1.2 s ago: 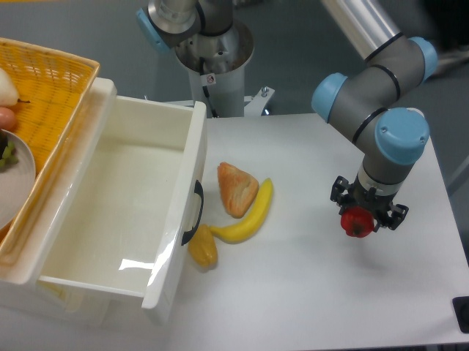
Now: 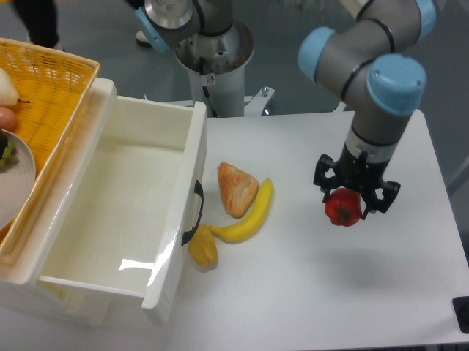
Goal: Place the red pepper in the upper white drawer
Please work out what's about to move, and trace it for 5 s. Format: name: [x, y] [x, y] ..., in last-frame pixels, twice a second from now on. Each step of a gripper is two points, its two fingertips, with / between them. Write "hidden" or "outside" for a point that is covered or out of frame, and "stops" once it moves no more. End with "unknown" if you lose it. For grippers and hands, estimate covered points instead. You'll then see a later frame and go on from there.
red bell pepper: [344, 207] [303, 192] [257, 179] [204, 168] [151, 157] [140, 169] [134, 179] [131, 188] [131, 194] [131, 196] [132, 199]
gripper: [342, 214]/[339, 212] [316, 200]/[312, 199] [258, 179]/[254, 177] [193, 163]/[190, 161] [147, 166]/[145, 164] [139, 183]/[138, 181] [126, 197]/[125, 195] [125, 199]/[124, 197] [126, 205]/[125, 203] [126, 209]/[125, 205] [125, 212]/[123, 205]

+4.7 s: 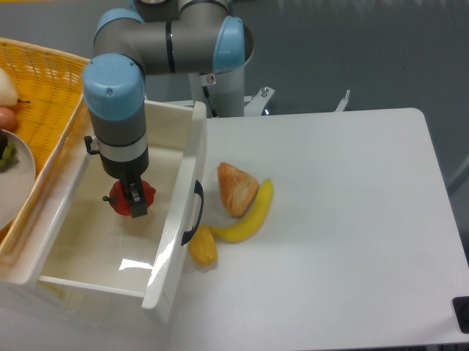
red bell pepper: [131, 197] [132, 200] [133, 202] [136, 204] stops
gripper: [125, 209]/[124, 206] [126, 215]/[123, 207] [129, 223]/[121, 200] [132, 227]/[121, 194] [132, 228]/[118, 189] [130, 224]/[116, 186] [138, 208]/[115, 172] [169, 212]/[130, 180] [271, 206]/[222, 184] [347, 218]/[297, 203] [375, 225]/[334, 207]

